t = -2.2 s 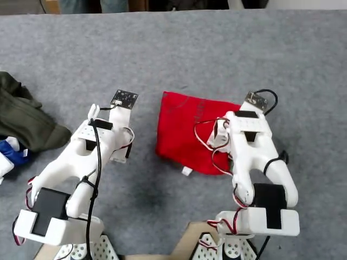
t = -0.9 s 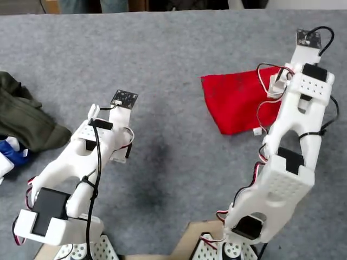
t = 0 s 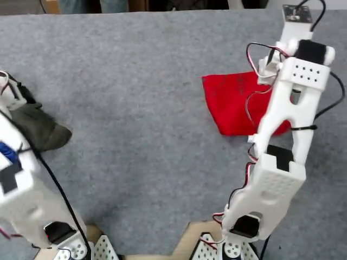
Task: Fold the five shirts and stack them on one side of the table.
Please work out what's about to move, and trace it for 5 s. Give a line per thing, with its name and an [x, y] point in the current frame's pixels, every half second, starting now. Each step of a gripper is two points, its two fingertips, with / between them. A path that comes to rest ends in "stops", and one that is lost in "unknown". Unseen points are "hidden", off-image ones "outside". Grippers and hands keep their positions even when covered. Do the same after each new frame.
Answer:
olive green T-shirt: [24, 115] [23, 113] [66, 113] [108, 114] [112, 118] [115, 122] [118, 126] stops
left gripper: [21, 116]/[36, 105] [23, 109]/[26, 108] [91, 144]/[94, 144] [158, 178]/[162, 180] [117, 176]/[123, 176] [75, 175]/[85, 172] [42, 172]/[54, 168] [41, 166]/[55, 165] [38, 167]/[53, 168] [39, 169]/[55, 171] [45, 168]/[61, 170]
right gripper: [264, 85]/[277, 87] [259, 83]/[272, 84] [259, 83]/[272, 84] [260, 83]/[273, 84] [215, 97]/[227, 95] [169, 111]/[181, 105] [136, 118]/[147, 111] [175, 93]/[187, 89] [162, 89]/[174, 84] [134, 87]/[144, 81] [127, 75]/[134, 71]

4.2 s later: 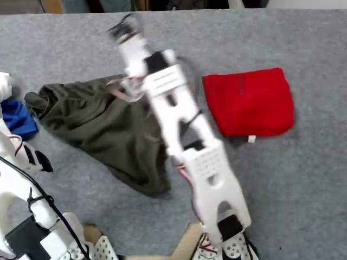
olive green T-shirt: [118, 125] [119, 124] [120, 123] [123, 119] [133, 107] [134, 101] [129, 96] [121, 88] [124, 83] [126, 78] [127, 75]
left gripper: [36, 169]/[51, 171] [42, 168]/[57, 170] [48, 168]/[63, 170] [64, 164]/[78, 166] [117, 159]/[128, 160] [136, 157]/[143, 158] [97, 136]/[101, 137] [61, 112]/[65, 112] [84, 104]/[93, 104] [108, 97]/[120, 96] [136, 99]/[150, 100]
right gripper: [138, 94]/[150, 87] [131, 82]/[140, 77] [124, 71]/[130, 67] [127, 49]/[131, 47] [162, 11]/[167, 10] [179, 11]/[184, 9] [193, 11]/[197, 9] [206, 10]/[210, 9] [209, 10]/[213, 9] [211, 10]/[216, 9] [214, 10]/[218, 8]

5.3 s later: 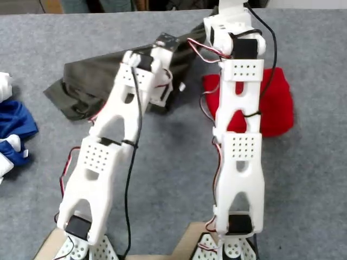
olive green T-shirt: [126, 76] [126, 76] [124, 76] [119, 75] [111, 80] [100, 96] [88, 113] [80, 123] stops
left gripper: [155, 109]/[168, 111] [158, 109]/[167, 111] [148, 101]/[153, 102] [108, 76]/[113, 77] [82, 60]/[86, 60] outside outside outside outside outside outside
right gripper: [215, 9]/[220, 8] [215, 9]/[220, 8] [214, 14]/[218, 12] [209, 27]/[213, 26] [199, 49]/[203, 46] [176, 88]/[181, 81] [153, 126]/[158, 116] [140, 165]/[145, 152] [133, 183]/[136, 171] [134, 186]/[136, 175] [137, 194]/[138, 182]

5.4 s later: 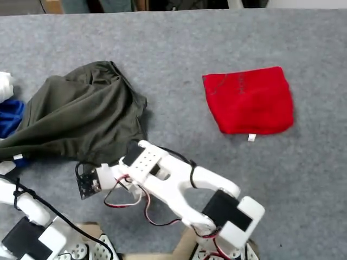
olive green T-shirt: [80, 123] [80, 123] [77, 114] [108, 76] [184, 130] [142, 100] [135, 95] [141, 111] [142, 116] [140, 117] [139, 118]
left gripper: outside outside outside outside [1, 117]/[6, 116] [11, 67]/[16, 66] [41, 78]/[45, 78] [56, 118]/[61, 118] [60, 141]/[65, 142] [59, 150]/[63, 151] [59, 154]/[64, 155]
right gripper: [136, 195]/[138, 183] [134, 183]/[134, 179] [139, 130]/[140, 125] [215, 0]/[221, 0] [331, 2]/[338, 0] [210, 0]/[215, 0] [171, 2]/[176, 0] [184, 47]/[187, 44] [204, 79]/[206, 76] [211, 105]/[213, 102] [213, 136]/[215, 133]

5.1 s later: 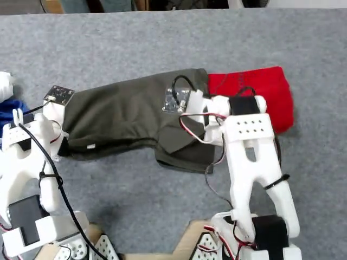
left gripper: [60, 154]/[64, 155] [60, 155]/[65, 156] [60, 155]/[65, 156] [60, 156]/[65, 157] [58, 159]/[69, 159] [32, 145]/[41, 148] [59, 118]/[69, 117] [59, 111]/[69, 110] [59, 104]/[69, 102] [66, 109]/[76, 107] [60, 93]/[67, 91]
right gripper: [214, 143]/[215, 139] [216, 149]/[217, 144] [209, 150]/[212, 140] [215, 155]/[218, 146] [222, 156]/[224, 151] [222, 135]/[229, 126] [197, 96]/[206, 88] [196, 91]/[205, 83] [196, 86]/[205, 79] [194, 92]/[203, 84] [202, 84]/[210, 77]

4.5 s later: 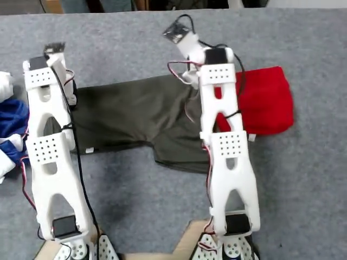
left gripper: [66, 109]/[76, 107] [60, 93]/[67, 91] [59, 92]/[65, 89] [66, 113]/[72, 111] [73, 134]/[79, 133] [62, 138]/[68, 137] stops
right gripper: [194, 92]/[203, 84] [202, 84]/[210, 77] [208, 95]/[215, 88] [211, 134]/[215, 125] [214, 172]/[216, 162] [203, 169]/[205, 159] [201, 172]/[202, 162] [198, 169]/[200, 160] [196, 167]/[197, 157] [197, 168]/[198, 160] [195, 171]/[196, 162]

